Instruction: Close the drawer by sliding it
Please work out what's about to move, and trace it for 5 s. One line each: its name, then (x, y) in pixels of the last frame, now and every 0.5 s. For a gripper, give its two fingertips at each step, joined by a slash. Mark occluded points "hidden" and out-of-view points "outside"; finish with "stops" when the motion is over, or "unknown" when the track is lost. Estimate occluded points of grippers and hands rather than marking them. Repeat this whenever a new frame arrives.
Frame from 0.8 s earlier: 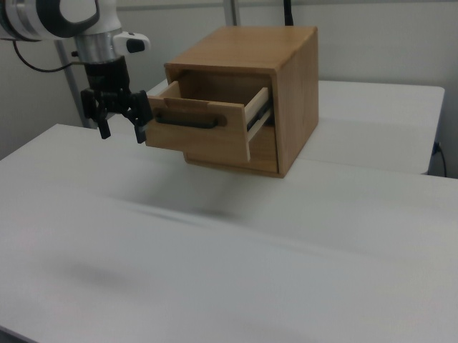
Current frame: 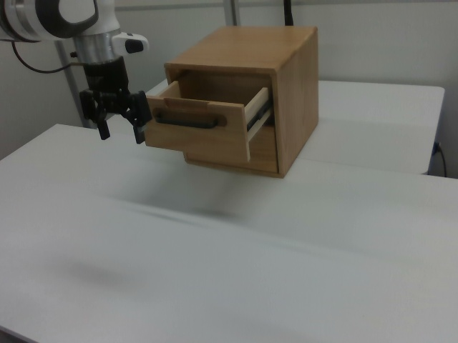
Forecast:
wooden drawer with black handle: (210, 116) (210, 116) (210, 116) (210, 115) (210, 113) (220, 104) (230, 95) (238, 87) stops
gripper: (141, 142)/(109, 138) (134, 149)/(122, 148) (148, 156)/(147, 156) (177, 156)/(177, 156) (189, 138)/(188, 138) (210, 113)/(210, 113) (224, 102)/(224, 102) (224, 103)/(224, 102) (205, 128)/(204, 128) (169, 150)/(169, 149) (137, 148)/(136, 147)

